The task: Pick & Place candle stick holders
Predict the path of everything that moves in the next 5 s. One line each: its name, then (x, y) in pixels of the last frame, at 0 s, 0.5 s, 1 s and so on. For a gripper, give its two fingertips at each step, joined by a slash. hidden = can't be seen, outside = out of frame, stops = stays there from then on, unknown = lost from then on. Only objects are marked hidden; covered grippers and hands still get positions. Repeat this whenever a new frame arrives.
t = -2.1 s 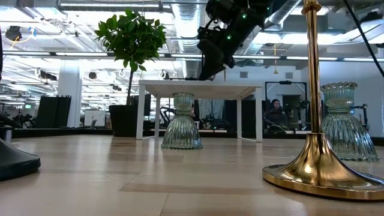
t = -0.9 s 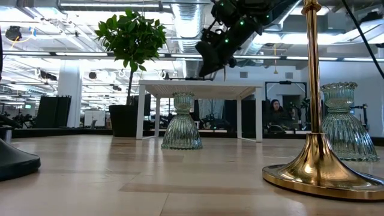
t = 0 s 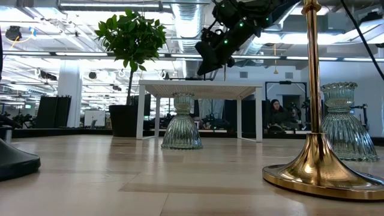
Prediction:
right gripper: (197, 74)/(202, 74) (202, 79)/(208, 79) (199, 74)/(205, 74) (198, 72)/(203, 72) (197, 71)/(202, 71) (238, 50)/(242, 51) (239, 55)/(244, 55) (219, 72)/(226, 73) (213, 82)/(221, 82) stops

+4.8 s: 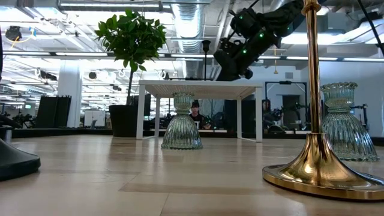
left gripper: outside outside outside outside outside outside outside (126, 12)/(122, 10) (132, 53)/(127, 51) (119, 83)/(115, 83) (127, 115)/(121, 115)
right gripper: (214, 83)/(223, 83) (214, 83)/(223, 83) (208, 79)/(214, 80) (199, 75)/(205, 76) (207, 80)/(214, 80) (205, 76)/(210, 77) (202, 73)/(207, 73) (217, 36)/(221, 37) (239, 10)/(243, 12) (254, 4)/(258, 7) outside

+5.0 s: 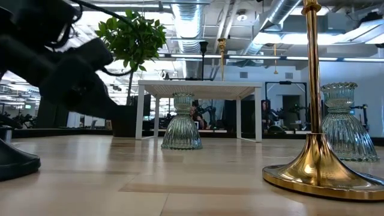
ribbed glass candle holder: (182, 122) (182, 122) (189, 122) (189, 122) (189, 121) (190, 114) (187, 82) (176, 50) (172, 58) (171, 66) (174, 72)
left gripper: (127, 115)/(121, 115) (159, 100)/(153, 101) (184, 104)/(179, 112) (199, 96)/(183, 106) (198, 100)/(183, 106) (198, 97)/(184, 101) (192, 63)/(179, 69) (180, 32)/(168, 39) (177, 45)/(166, 48) (177, 55)/(166, 56) (179, 62)/(168, 63)

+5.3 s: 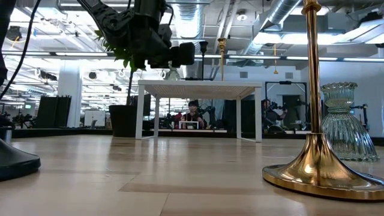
left gripper: (178, 65)/(167, 66) (178, 65)/(166, 66) (181, 63)/(166, 64) (184, 61)/(166, 62) (183, 36)/(167, 38) (182, 11)/(167, 14) outside outside outside outside outside

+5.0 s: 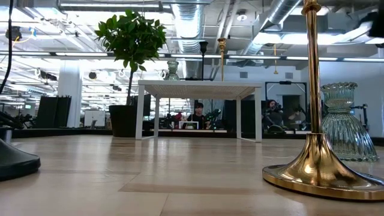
ribbed glass candle holder: (343, 124) (338, 124) (310, 124) (287, 124) (263, 124) (245, 124) stops
left gripper: outside outside outside outside outside outside (146, 27)/(138, 27) (178, 66)/(171, 68) (207, 96)/(198, 100) (234, 103)/(222, 109) (249, 101)/(234, 109)
right gripper: outside outside (318, 142)/(331, 148) (293, 131)/(303, 137) (267, 121)/(275, 126) (249, 105)/(255, 110) (260, 68)/(265, 71) outside outside outside outside

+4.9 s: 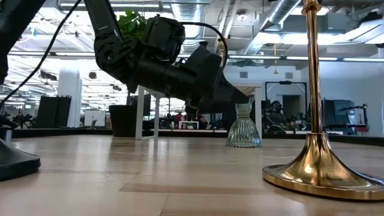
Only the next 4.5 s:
ribbed glass candle holder: (244, 124) (244, 124) (244, 124) (244, 124) (245, 122) (233, 91) (199, 56) (180, 52) (174, 62) (170, 69)
left gripper: (248, 100)/(233, 108) (251, 106)/(235, 113) (254, 112)/(236, 117) (256, 113)/(236, 118) (255, 112)/(240, 115) (241, 79)/(227, 82) (208, 47)/(193, 49) (189, 47)/(174, 48) (182, 58)/(168, 58) (177, 66)/(164, 66)

